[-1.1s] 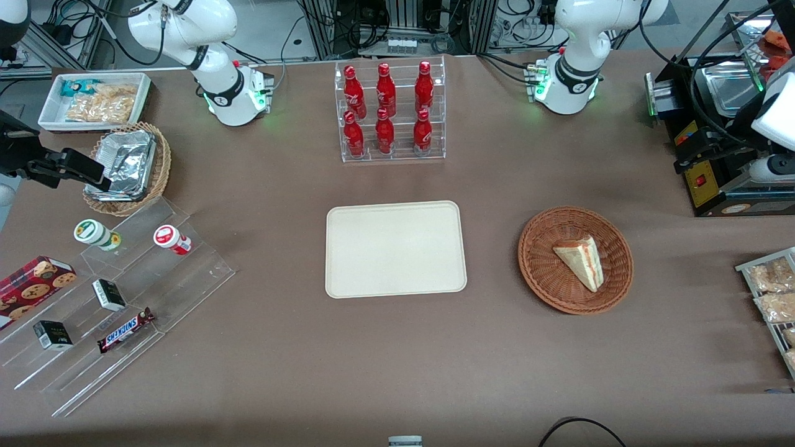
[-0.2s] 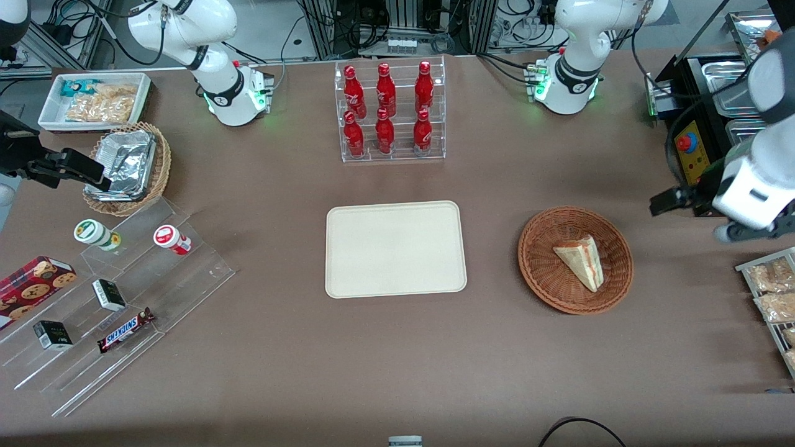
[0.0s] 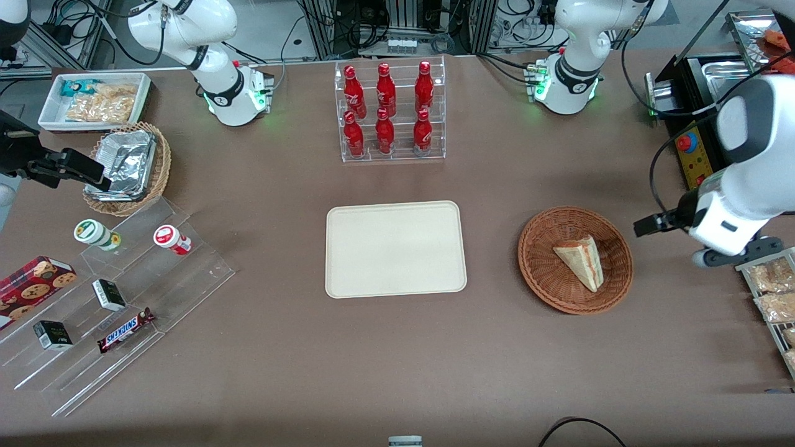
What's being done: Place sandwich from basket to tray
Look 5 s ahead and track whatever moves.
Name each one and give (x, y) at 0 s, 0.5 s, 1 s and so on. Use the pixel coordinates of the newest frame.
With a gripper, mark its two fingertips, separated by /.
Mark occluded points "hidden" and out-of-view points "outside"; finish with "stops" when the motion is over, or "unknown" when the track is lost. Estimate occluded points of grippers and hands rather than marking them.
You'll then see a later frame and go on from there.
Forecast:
triangular sandwich: (583, 261) (583, 261) (583, 261) (583, 261) (583, 262) (588, 259) (571, 246) (504, 236) (460, 241) (416, 245) (393, 247)
gripper: (638, 233)/(680, 223) (600, 260)/(632, 244) (577, 252)/(607, 237) (573, 250)/(601, 235) (571, 257)/(594, 245) (584, 256)/(593, 251) (577, 235)/(583, 233) (493, 212)/(499, 210) (429, 222)/(435, 221) (394, 233)/(400, 233) (390, 234)/(397, 234)

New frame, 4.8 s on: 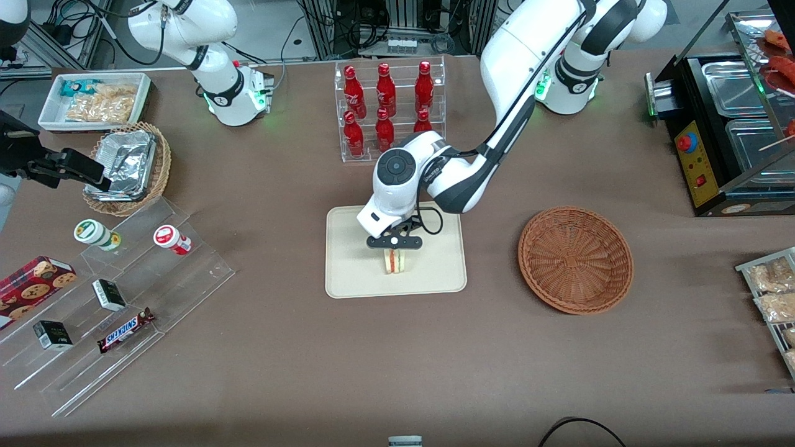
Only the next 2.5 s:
gripper: (391, 234)/(396, 234) (381, 233)/(400, 234) (400, 223)/(438, 216) (528, 201)/(572, 184) (613, 184)/(662, 172) (650, 171)/(701, 164)

